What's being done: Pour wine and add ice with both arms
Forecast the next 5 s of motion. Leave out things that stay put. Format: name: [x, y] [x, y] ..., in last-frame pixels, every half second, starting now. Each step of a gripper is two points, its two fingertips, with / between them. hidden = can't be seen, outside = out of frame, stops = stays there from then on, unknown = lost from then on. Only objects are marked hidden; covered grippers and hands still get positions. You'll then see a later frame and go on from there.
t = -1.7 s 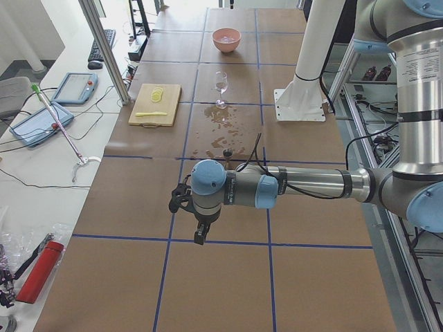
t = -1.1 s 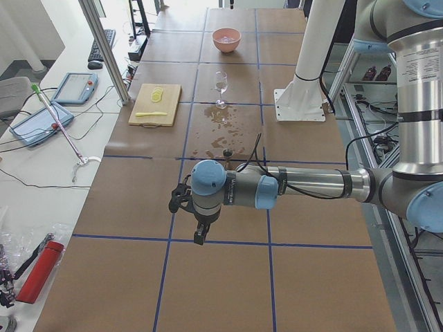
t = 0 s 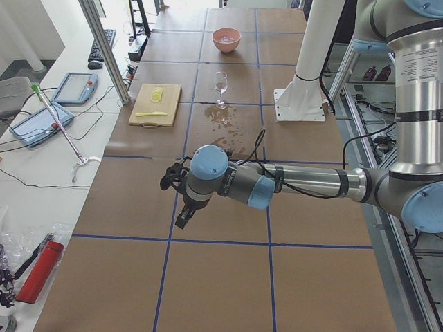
robot's left gripper: [183, 224]/[198, 203] [178, 204]/[197, 187] [182, 177]/[200, 161] [189, 155]/[203, 139] [197, 147]/[208, 132] [209, 148]/[218, 133] [220, 154]/[226, 140] [222, 161]/[228, 147] [225, 166]/[230, 151] [225, 168]/[230, 155] [225, 167]/[229, 157]

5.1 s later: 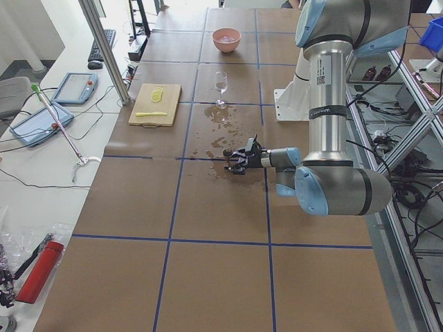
steel jigger: [228, 160] [228, 160] [228, 160] [227, 159] [227, 158] [227, 154] [228, 150] [229, 141] [230, 124] [232, 107] [230, 95]
robot's left gripper: [225, 167]/[229, 157] [225, 167]/[229, 156] [225, 166]/[228, 156] [225, 165]/[228, 156] [225, 162]/[226, 158] [225, 161]/[226, 158] [225, 156]/[226, 153] [226, 142]/[228, 140] [235, 118]/[238, 116] [229, 106]/[232, 106] [227, 97]/[231, 96]

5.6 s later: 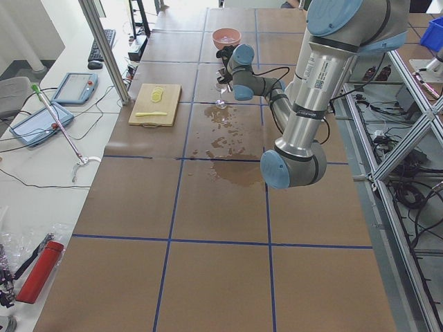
steel jigger: [226, 80] [226, 80] [227, 80] [230, 80] [233, 80] stops
robot's left gripper: [225, 84]/[228, 82] [225, 82]/[228, 80] [225, 83]/[228, 81] [228, 85]/[231, 83] [232, 84]/[235, 82] stops

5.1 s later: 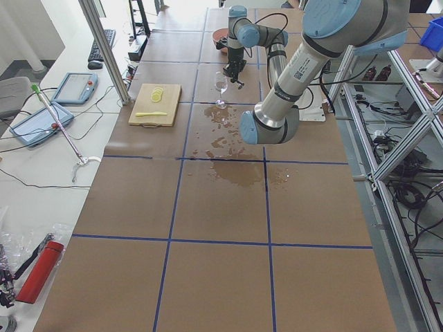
steel jigger: [234, 79] [233, 78] [233, 77] [233, 75] [229, 78] [224, 85] [219, 100] [213, 115] [208, 132] [211, 143] [218, 151]
robot's left gripper: [233, 83]/[236, 82] [234, 81]/[236, 80] [233, 80]/[236, 79] [232, 80]/[235, 79] [230, 80]/[233, 79] [221, 87]/[224, 86] [215, 99]/[219, 98] [211, 117]/[214, 115] [205, 137]/[207, 135] [212, 149]/[214, 146] [216, 155]/[218, 152]

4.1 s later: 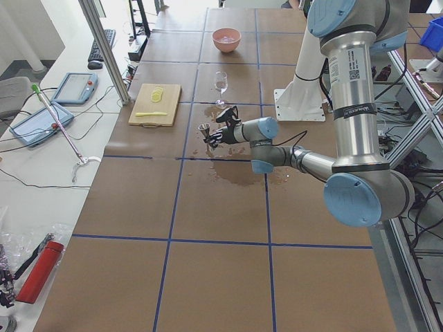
steel jigger: [206, 136] [213, 145] [219, 153] [221, 155] [222, 156] stops
robot's left gripper: [205, 141]/[208, 139] [214, 151]/[216, 148] [217, 156]/[219, 153] [219, 158]/[220, 154] [220, 160]/[221, 156] [220, 159]/[221, 156] [220, 159]/[222, 156] [220, 162]/[225, 150] [219, 161]/[225, 147] [218, 155]/[224, 140] [218, 145]/[225, 130]

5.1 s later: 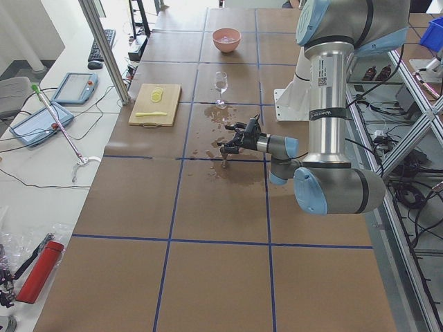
robot's left gripper: [217, 143]/[225, 128] [205, 139]/[215, 126] [179, 140]/[192, 131] [148, 150]/[166, 143] [137, 177]/[155, 163] [159, 212]/[169, 191] [181, 236]/[186, 211] [203, 249]/[210, 224] stops
robot's right gripper: [221, 5]/outside [221, 5]/outside [221, 5]/outside [221, 5]/outside [221, 5]/outside [221, 5]/outside [221, 5]/outside [221, 5]/outside [220, 6]/[218, 0] [219, 18]/[218, 12] [221, 31]/[220, 25]

